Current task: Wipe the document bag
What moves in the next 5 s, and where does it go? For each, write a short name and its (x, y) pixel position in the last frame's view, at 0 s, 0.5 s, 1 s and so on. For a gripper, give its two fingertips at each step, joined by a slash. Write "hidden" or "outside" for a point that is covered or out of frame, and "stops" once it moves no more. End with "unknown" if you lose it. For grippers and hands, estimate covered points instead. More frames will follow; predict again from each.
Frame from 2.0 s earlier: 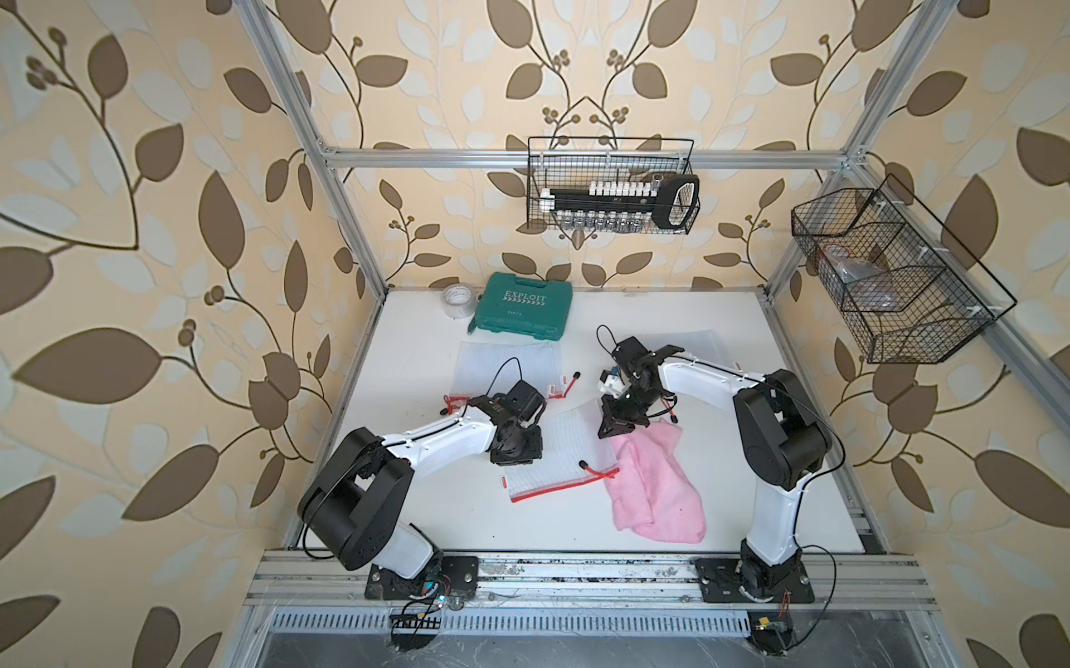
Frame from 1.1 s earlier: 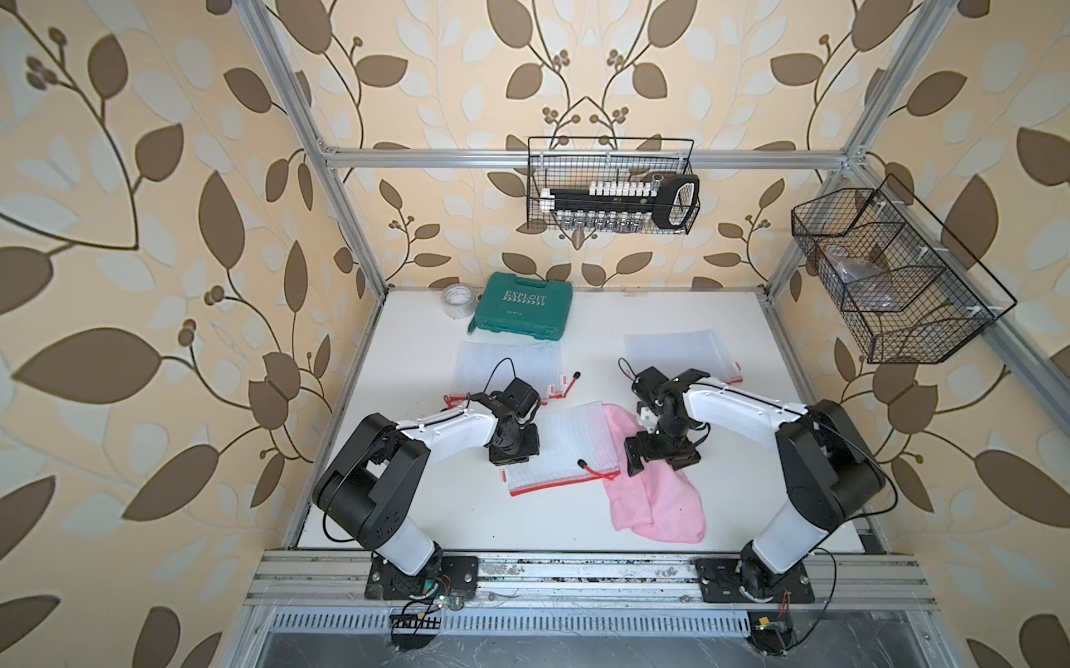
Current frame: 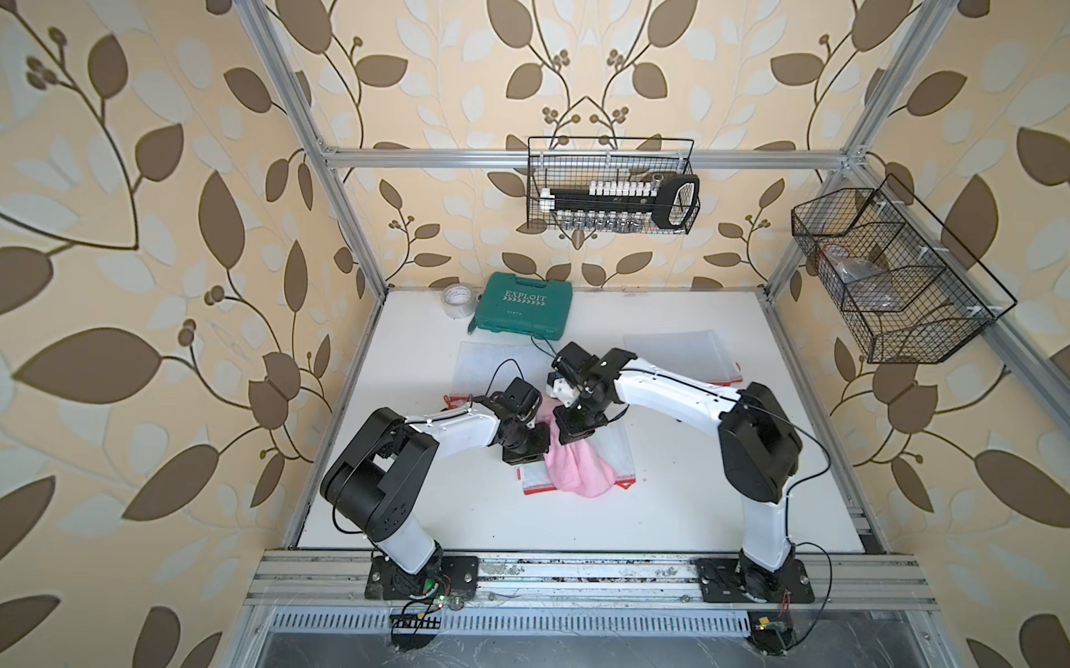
pink cloth: (573, 456) (574, 459) (572, 459) (620, 441) (620, 446) (653, 475) (670, 491) stops
robot's left gripper: (546, 456)/(546, 456) (545, 457)/(546, 457) (545, 457)/(545, 457) (542, 456)/(543, 456) (540, 456)/(540, 456) (523, 451)/(523, 451) (521, 449)/(521, 449) (545, 439)/(545, 439) stops
robot's right gripper: (563, 441)/(564, 440) (636, 429)/(637, 429) (576, 450)/(577, 450) (598, 429)/(599, 428) (633, 446)/(634, 446) (679, 477)/(680, 477) (652, 465)/(696, 466) (622, 431)/(658, 431) (605, 442)/(632, 444) (602, 443)/(614, 446) (595, 434)/(615, 443)

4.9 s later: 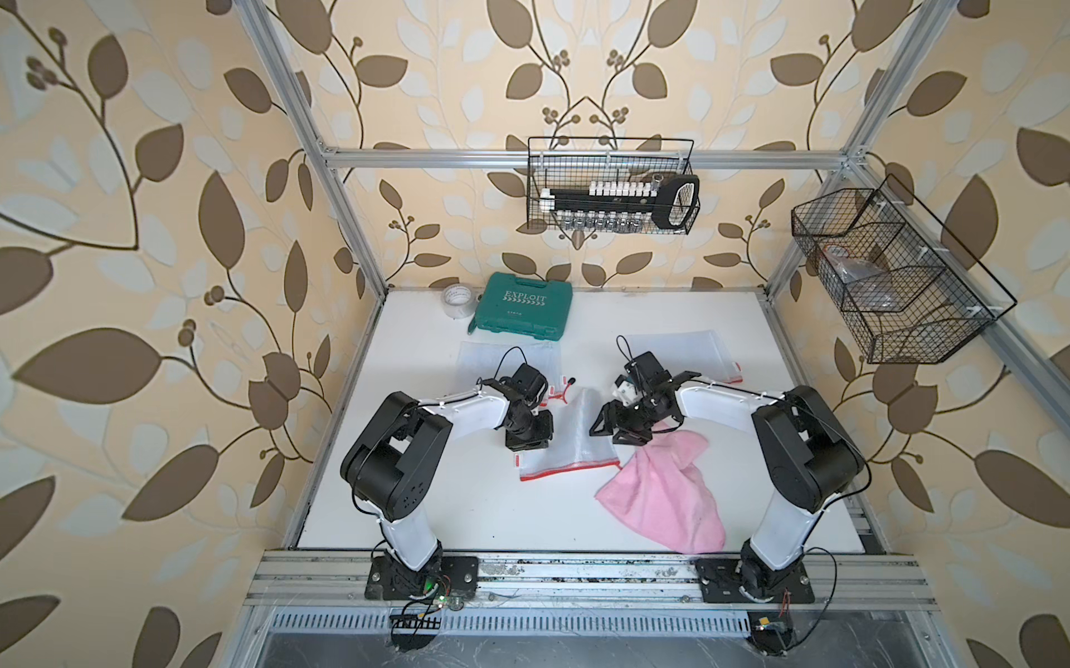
clear document bag with red zipper: (565, 436) (573, 441) (566, 438) (568, 439) (571, 441) (572, 441) (599, 364) (649, 356) (668, 350) stops
robot's left gripper: (546, 445)/(546, 445) (545, 444)/(545, 444) (545, 444)/(545, 444) (545, 444)/(545, 444) (545, 443)/(545, 443) (546, 443)/(546, 443) (529, 400)/(532, 399) (529, 394)/(532, 393) (522, 383)/(525, 382) (506, 378)/(513, 376) (457, 386)/(472, 375)
robot's right gripper: (593, 434)/(612, 441) (601, 456)/(633, 463) (592, 464)/(593, 464) (611, 460)/(620, 460) (595, 463)/(633, 455) (614, 456)/(615, 456) (636, 376)/(637, 376) (687, 360)/(687, 359) (706, 356)/(706, 356) (695, 364)/(725, 351) (633, 343)/(668, 338)

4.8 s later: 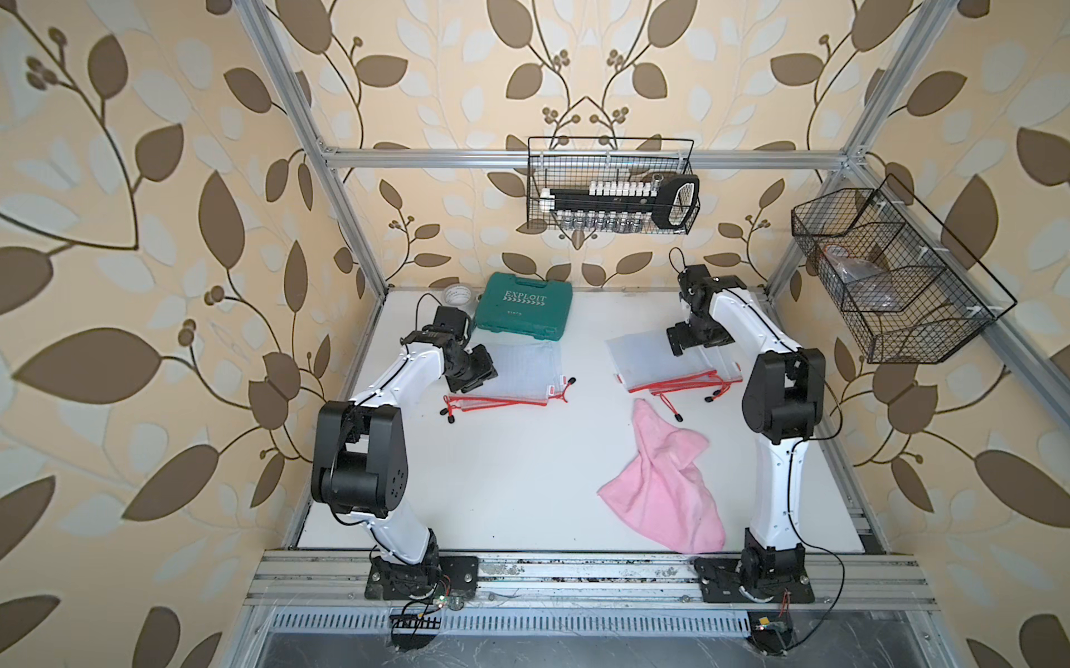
clear document bag with red zipper: (503, 372) (503, 372) (503, 372) (503, 372) (503, 372) (505, 372) (505, 370) (505, 367) (502, 364) (494, 357) (529, 413)
robot's left gripper: (482, 382)/(495, 374) (444, 391)/(457, 378) (444, 387)/(457, 374) (447, 389)/(460, 377) (451, 386)/(461, 375) (458, 390)/(465, 382) (468, 388)/(475, 375) (468, 370)/(473, 354) (473, 374)/(473, 374) (464, 351)/(465, 351) (493, 375)/(493, 375)
robot's right gripper: (678, 353)/(715, 345) (567, 351)/(567, 351) (549, 384)/(550, 384) (551, 384)/(551, 384) (550, 384)/(551, 384) (550, 384)/(551, 384) (550, 384)/(551, 384) (550, 384)/(550, 384) (549, 384)/(550, 384) (534, 373)/(562, 377) (612, 421)/(650, 415)

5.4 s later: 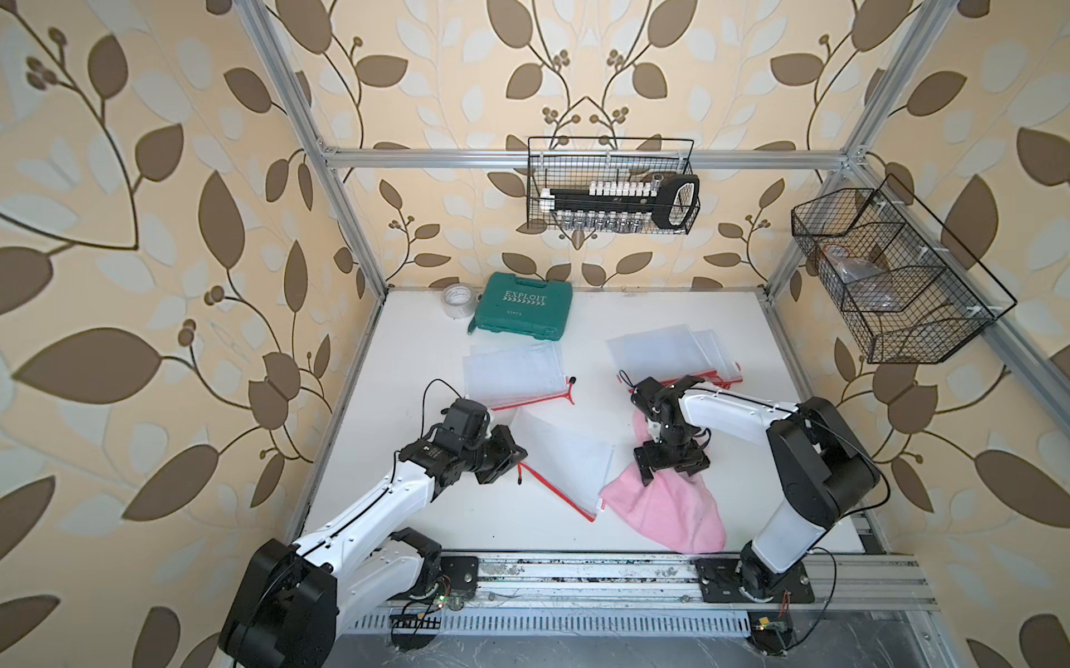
pink cloth: (665, 489) (634, 483) (602, 476) (579, 466) (600, 464) (593, 469) (590, 473) (622, 475) (590, 476) (659, 470) (663, 474)
clear document bag with red zipper: (560, 461) (567, 460) (575, 460) (580, 460) (580, 461) (575, 460) (569, 456) (564, 452) (545, 441) (507, 418) (516, 440)
robot's left gripper: (524, 453)/(524, 453) (526, 478)/(527, 478) (532, 474)/(532, 473) (535, 468)/(535, 468) (536, 465)/(536, 465) (533, 462)/(533, 462) (530, 460)/(530, 460) (523, 456)/(523, 455) (508, 449)/(508, 448) (470, 391)/(470, 391) (508, 394)/(508, 394)
robot's right gripper: (647, 483)/(687, 475) (633, 443)/(634, 443) (548, 457)/(549, 457) (633, 450)/(634, 450) (552, 469)/(553, 469) (605, 444)/(606, 444) (575, 471)/(576, 471) (577, 444)/(577, 444) (600, 470)/(601, 470) (649, 461)/(650, 460) (653, 467)/(654, 467)

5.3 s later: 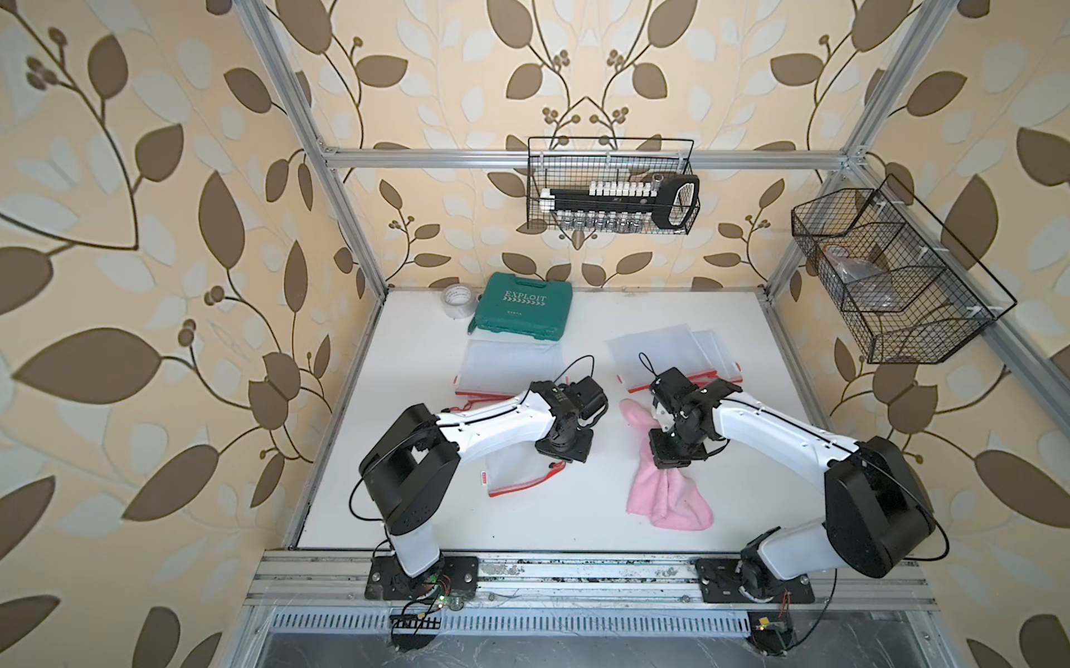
pink cloth: (665, 476) (661, 461) (637, 443) (568, 446) (544, 462) (552, 454) (620, 451) (565, 448) (587, 444) (605, 443) (608, 448)
clear document bag with red zipper: (522, 454) (542, 450) (547, 445) (549, 441) (554, 438) stops
robot's left gripper: (570, 453)/(570, 453) (599, 454)/(614, 455) (553, 430)/(575, 426) (518, 455)/(518, 455) (518, 455)/(518, 455) (519, 454)/(519, 454) (519, 454)/(519, 454) (519, 454)/(519, 454) (518, 454)/(518, 454) (516, 453)/(516, 453) (490, 471)/(511, 460)
robot's right gripper: (660, 466)/(661, 466) (664, 463)/(664, 463) (630, 426)/(631, 426) (542, 433)/(543, 432) (566, 454)/(567, 453) (550, 438)/(551, 438) (616, 448)/(616, 448) (535, 440)/(536, 440) (637, 449)/(638, 449) (605, 444)/(605, 444) (607, 446)/(608, 445)

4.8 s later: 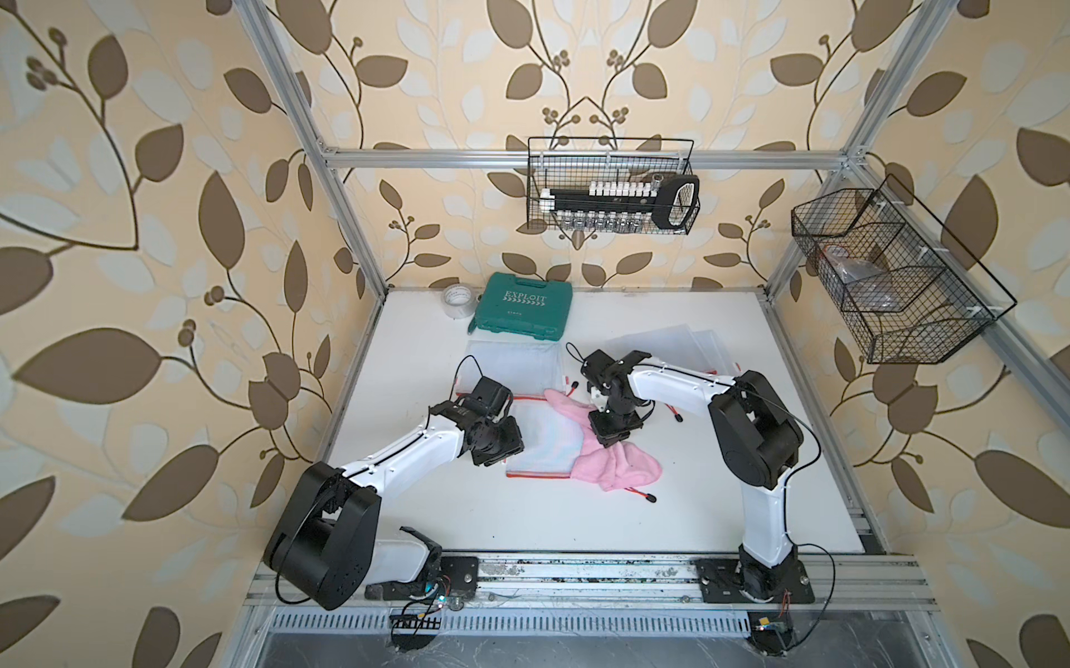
pink cloth: (607, 448) (609, 448) (607, 448) (593, 455) (589, 463) (588, 466) (593, 463) stops
clear document bag with red zipper: (560, 439) (560, 439) (560, 436) (553, 440) (511, 403) (473, 372) (456, 360) (476, 346) (504, 341) (523, 344) (614, 351)
robot's left gripper: (505, 453)/(521, 446) (503, 466)/(522, 454) (526, 457)/(542, 443) (524, 455)/(524, 455) (487, 426)/(487, 426) (466, 379)/(466, 379) (427, 367)/(428, 367) (465, 362)/(465, 362) (492, 358)/(493, 358) (507, 356)/(508, 354) (506, 378)/(525, 364)
robot's right gripper: (607, 445)/(608, 445) (607, 445)/(608, 445) (604, 446)/(605, 446) (592, 450)/(592, 450) (615, 458)/(621, 456) (604, 467)/(633, 455) (614, 467)/(650, 453) (595, 436)/(630, 428) (569, 370)/(591, 381) (567, 355)/(568, 355) (665, 349)/(665, 349)

